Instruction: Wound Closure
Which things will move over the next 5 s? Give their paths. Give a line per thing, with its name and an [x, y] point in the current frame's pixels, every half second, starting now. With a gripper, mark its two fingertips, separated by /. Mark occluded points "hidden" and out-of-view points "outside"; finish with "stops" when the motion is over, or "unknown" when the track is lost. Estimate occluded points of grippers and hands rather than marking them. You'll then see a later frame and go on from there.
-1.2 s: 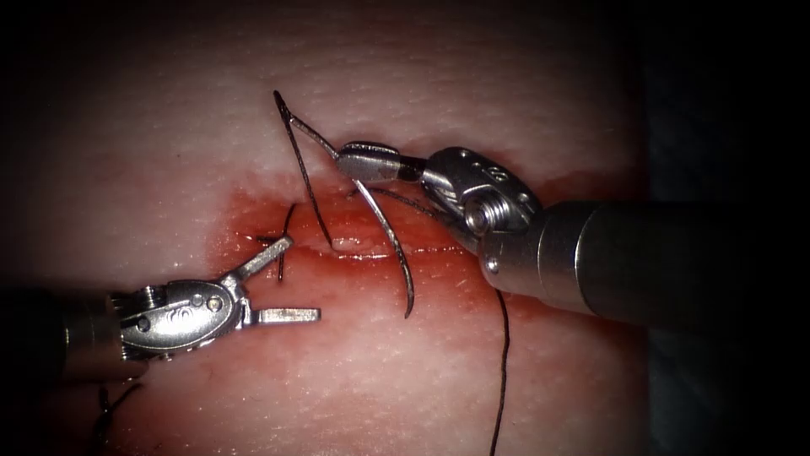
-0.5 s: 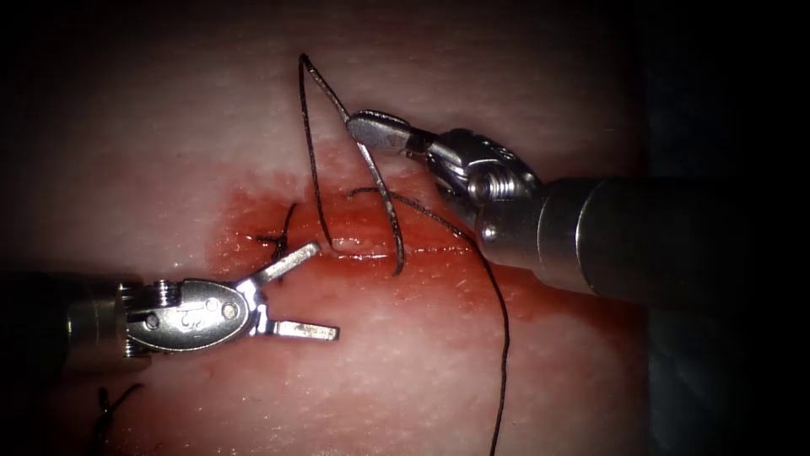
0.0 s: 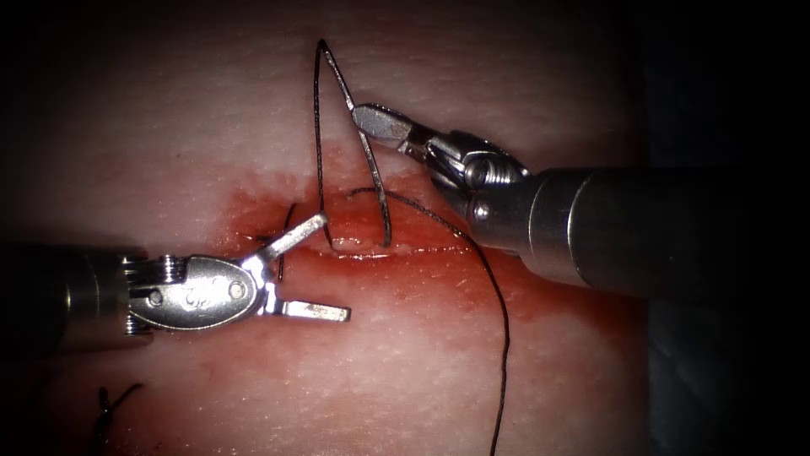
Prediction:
curved suture needle: [362, 141] [349, 146] [336, 151] [331, 158] [332, 167] [297, 187] [317, 197] [331, 199] [341, 195] [346, 194] [350, 195]
black suture thread: [420, 232] [419, 234] [418, 237] [419, 239] [420, 241] [418, 252] [422, 248] [425, 244] stops
left gripper: [324, 219]/[349, 314] [338, 207]/[364, 304] [351, 195]/[378, 293] [363, 205]/[382, 277] [373, 229]/[378, 258] [333, 239]/[337, 265] [345, 267]/[343, 290] [355, 275]/[352, 298] [365, 272]/[362, 295] [370, 272]/[367, 294] [373, 273]/[371, 295]
right gripper: [352, 117]/[356, 110] [341, 125]/[345, 119] [330, 133]/[333, 128] [326, 142]/[330, 137] [327, 151]/[330, 146] [349, 139]/[352, 146] [354, 182]/[364, 171] [349, 194]/[360, 174] [339, 186]/[347, 162] [332, 184]/[338, 164] [325, 183]/[331, 170]

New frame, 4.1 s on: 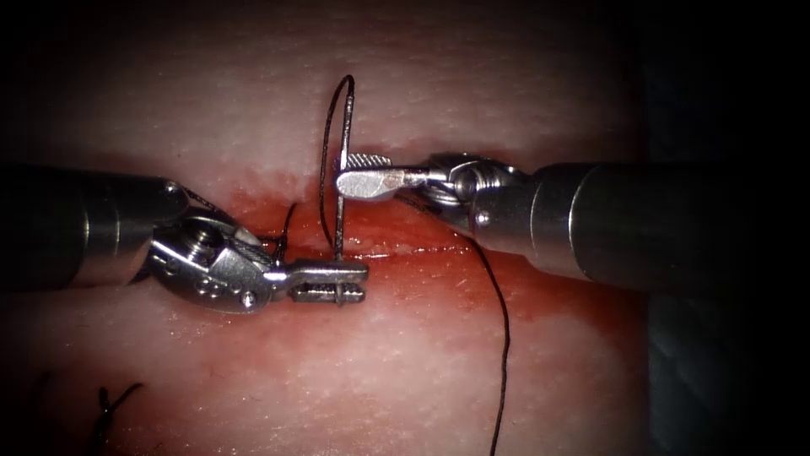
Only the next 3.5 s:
curved suture needle: [343, 194] [347, 195] [351, 196] [354, 196] [383, 181] [383, 190] [397, 220] [409, 243]
black suture thread: [428, 242] [429, 242] [429, 242] [430, 242] [438, 238] [439, 239] [440, 247] [445, 256]
left gripper: [367, 271]/[364, 294] [370, 272]/[368, 294] [374, 273]/[371, 295] [377, 274]/[375, 295] [349, 210]/[356, 329] [321, 210]/[332, 315] [295, 193]/[308, 293] [292, 200]/[308, 287]
right gripper: [337, 185]/[344, 160] [330, 184]/[337, 166] [324, 182]/[329, 171] [318, 181]/[321, 177] [352, 153]/[356, 149] [353, 155]/[356, 147] [366, 181]/[367, 168] [378, 199]/[378, 185]

